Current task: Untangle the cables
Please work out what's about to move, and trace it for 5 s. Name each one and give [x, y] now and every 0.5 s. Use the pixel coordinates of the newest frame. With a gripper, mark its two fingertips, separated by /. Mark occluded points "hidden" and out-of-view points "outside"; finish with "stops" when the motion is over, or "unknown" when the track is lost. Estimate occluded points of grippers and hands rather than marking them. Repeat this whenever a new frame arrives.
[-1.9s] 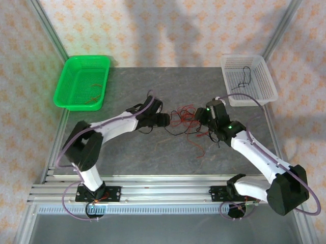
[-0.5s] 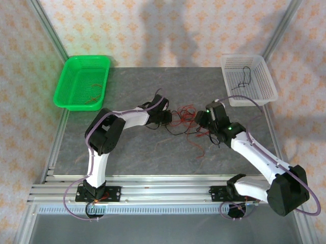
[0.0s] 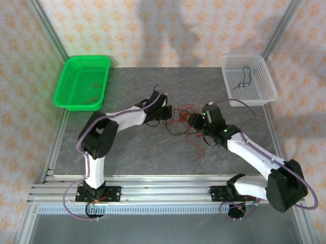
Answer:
red cable: [181, 114] [179, 111] [178, 109] [177, 104] [172, 110] [165, 124] [161, 126] [158, 128] [157, 130] [159, 130] [166, 119]
red cable: [194, 134] [194, 136] [193, 138] [196, 141] [196, 144] [193, 146] stops
red cable: [193, 121] [189, 121] [188, 125] [193, 127] [196, 131] [196, 132] [197, 132] [198, 131] [199, 131] [198, 131] [196, 131]
black cable: [194, 125] [190, 125] [189, 125] [191, 126] [191, 127] [191, 128] [192, 127] [192, 126] [193, 126] [192, 127] [186, 130]
robot's left gripper: [170, 113]/[170, 113] [175, 109]/[175, 109] [178, 106]/[178, 106] [171, 100]/[171, 100] [154, 86]/[154, 86] [133, 64]/[133, 64] [144, 91]/[155, 91] [153, 116]/[164, 119] [158, 117]/[167, 121] [162, 116]/[162, 116] [163, 103]/[163, 103]
robot's right gripper: [191, 119]/[197, 122] [175, 116]/[181, 119] [174, 113]/[179, 116] [185, 113]/[188, 115] [185, 115]/[188, 117] [185, 117]/[189, 119] [185, 113]/[195, 119] [192, 106]/[204, 112] [194, 107]/[206, 113] [192, 106]/[204, 112] [178, 110]/[185, 114]

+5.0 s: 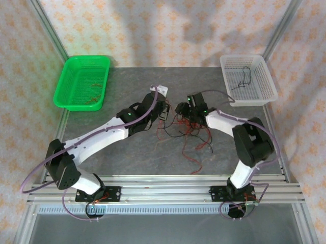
red cable: [166, 119] [158, 107] [142, 94] [114, 85] [97, 82] [90, 84] stops
red cable: [196, 131] [192, 135] stops
black cable: [186, 130] [187, 133] [180, 134] stops
robot's left gripper: [163, 103]/[163, 103] [148, 91]/[148, 91] [130, 72]/[130, 72] [103, 61]/[103, 61] [78, 55]/[78, 55] [70, 59]/[70, 59] [74, 75]/[74, 75] [70, 80]/[81, 74] [75, 91]/[87, 87] [86, 77]/[99, 72] [102, 70]/[116, 65]
robot's right gripper: [178, 110]/[185, 114] [180, 117]/[184, 120] [183, 118]/[187, 120] [186, 117]/[191, 120] [191, 107]/[200, 111] [195, 114]/[204, 118] [195, 116]/[204, 119] [195, 120]/[204, 123] [189, 127]/[199, 130] [183, 137]/[192, 139] [176, 157]/[184, 157]

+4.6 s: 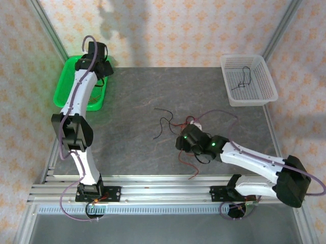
red cable: [188, 151] [185, 147] [182, 143] [179, 134] [175, 108] [172, 85] [171, 84] [168, 92] [166, 94] [167, 95] [166, 93]
robot's left gripper: [91, 75]/[105, 70] [103, 73]/[118, 68] [101, 76]/[116, 71] [110, 83]/[125, 78] [133, 97]/[147, 95] [137, 106]/[149, 105] [150, 108]/[161, 113] [160, 102]/[171, 114] [158, 91]/[170, 103] [161, 89]/[171, 97] [165, 91]/[165, 91]
robot's right gripper: [179, 142]/[189, 143] [176, 157]/[184, 157] [180, 156]/[180, 156] [166, 126]/[166, 126] [168, 99]/[168, 99] [167, 76]/[167, 76] [166, 75]/[166, 75] [163, 87]/[163, 87] stops

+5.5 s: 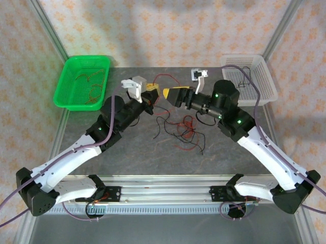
red cable: [164, 92] [124, 62] hidden hidden hidden hidden [83, 96] stops
robot's left gripper: [157, 85]/[157, 85] [123, 59]/[123, 59] [82, 52]/[82, 52] [72, 63]/[72, 63] [75, 76]/[75, 76] [82, 85]/[82, 85] [78, 87]/[89, 78] [83, 76]/[97, 66] [102, 66]/[117, 57] [115, 77]/[130, 71] [115, 78]/[131, 72]
robot's right gripper: [164, 91]/[173, 89] [174, 102]/[185, 102] [179, 107]/[190, 107] [181, 110]/[192, 110] [180, 116]/[192, 117] [182, 119]/[193, 120] [183, 119]/[194, 120] [183, 119]/[196, 121] [193, 128]/[206, 130] [166, 125]/[178, 125] [154, 125]/[162, 124]

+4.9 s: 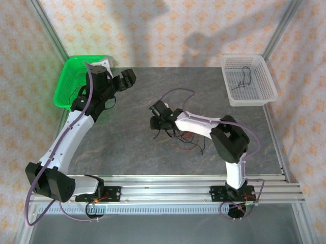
black cable: [177, 134] [176, 134] [162, 117] [164, 108] [165, 105] [164, 101] [171, 89] [194, 67] [215, 51] [228, 56] [239, 65]
robot's left gripper: [115, 79]/[131, 72] [118, 84]/[133, 79] [128, 102]/[140, 98] [149, 110]/[162, 114] [157, 106]/[171, 111] [167, 114]/[178, 118] [162, 123]/[173, 126] [158, 128]/[170, 131] [150, 114]/[166, 117] [138, 110]/[153, 112] [138, 114]/[151, 116]
robot's right gripper: [154, 124]/[163, 124] [157, 125]/[157, 125] [154, 100]/[154, 100] [155, 92]/[155, 92] [157, 91]/[157, 91] [156, 90]/[156, 90] [165, 69]/[165, 69] [190, 46]/[190, 46] [222, 22]/[222, 22] [245, 22]/[245, 22] [246, 46]/[246, 46]

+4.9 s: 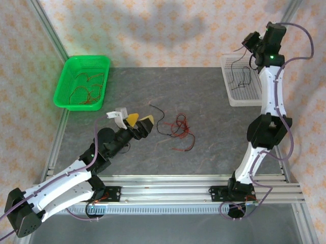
black cable: [239, 60] [236, 83] [237, 87] stops
robot's left gripper: [138, 114]/[151, 116] [136, 114]/[150, 116] [136, 114]/[151, 115] [139, 116]/[154, 116] [147, 120]/[160, 121] [164, 122]/[173, 123] [183, 122]/[190, 122] [185, 122]/[192, 122] [184, 123]/[191, 123] [186, 121]/[191, 121] [189, 121]/[189, 121]
robot's right gripper: [248, 38]/[248, 38] [239, 71]/[239, 71] [239, 82]/[244, 85] [244, 78]/[253, 84] [252, 74]/[262, 82] [235, 94]/[245, 100] [231, 105]/[240, 110] [232, 105]/[240, 110] [232, 106]/[240, 111] [231, 106]/[239, 111] [227, 109]/[234, 114]

